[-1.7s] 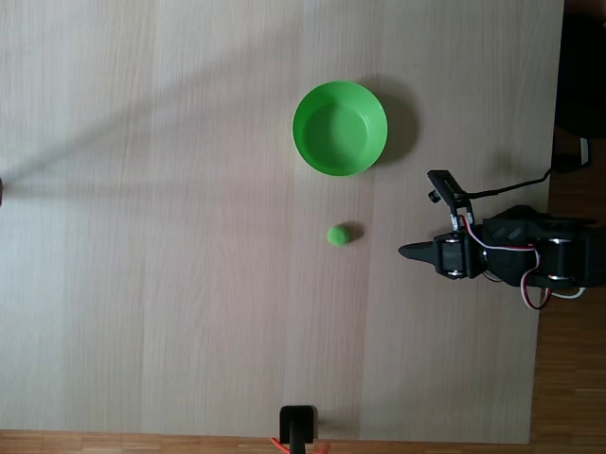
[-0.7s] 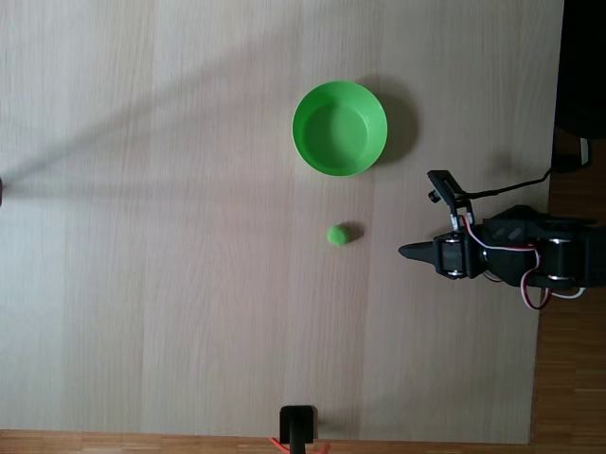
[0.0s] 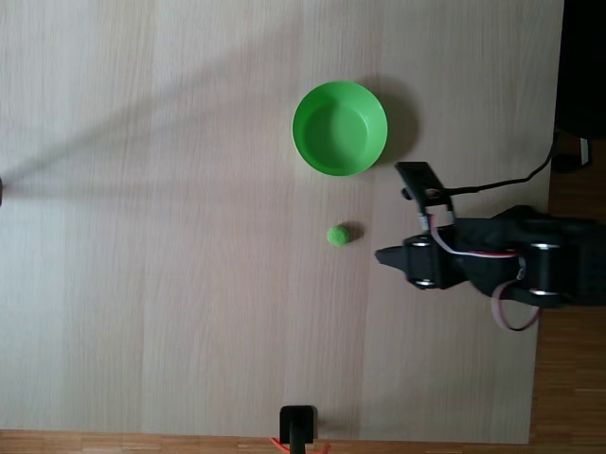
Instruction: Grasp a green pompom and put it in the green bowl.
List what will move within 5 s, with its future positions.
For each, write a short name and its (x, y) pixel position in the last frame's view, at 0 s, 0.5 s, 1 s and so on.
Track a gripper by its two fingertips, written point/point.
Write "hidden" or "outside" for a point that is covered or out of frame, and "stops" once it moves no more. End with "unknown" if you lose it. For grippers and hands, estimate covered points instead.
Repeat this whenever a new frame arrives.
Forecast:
gripper: (376, 250)/(376, 250) (360, 247)/(331, 251) (365, 221)/(333, 223) (352, 217)/(319, 219) (352, 230)/(320, 234) (360, 230)/(328, 235) (361, 230)/(330, 235) (363, 226)/(332, 229) (364, 226)/(332, 230) (364, 226)/(332, 230) (359, 226)/(341, 228)

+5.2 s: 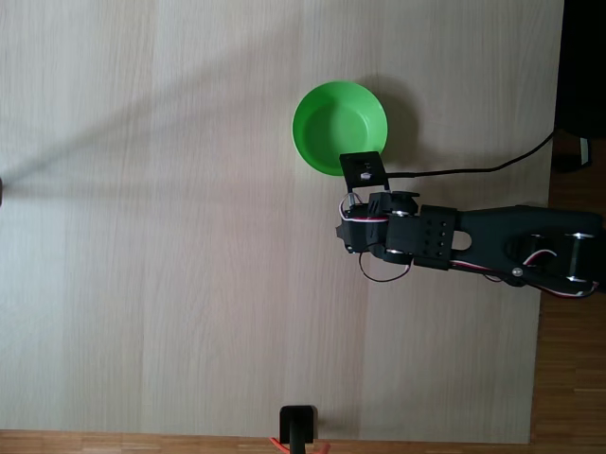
green pompom: hidden hidden hidden hidden (357, 134) (346, 124) (335, 114) (330, 110) stops
gripper: (359, 226)/(345, 227) (359, 226)/(346, 227) (342, 213)/(329, 214) (359, 129)/(344, 127) (361, 122)/(346, 120) (362, 123)/(328, 118) (370, 203)/(370, 203) (390, 252)/(390, 252) (399, 249)/(399, 249) (400, 250)/(400, 250) (406, 250)/(406, 250)

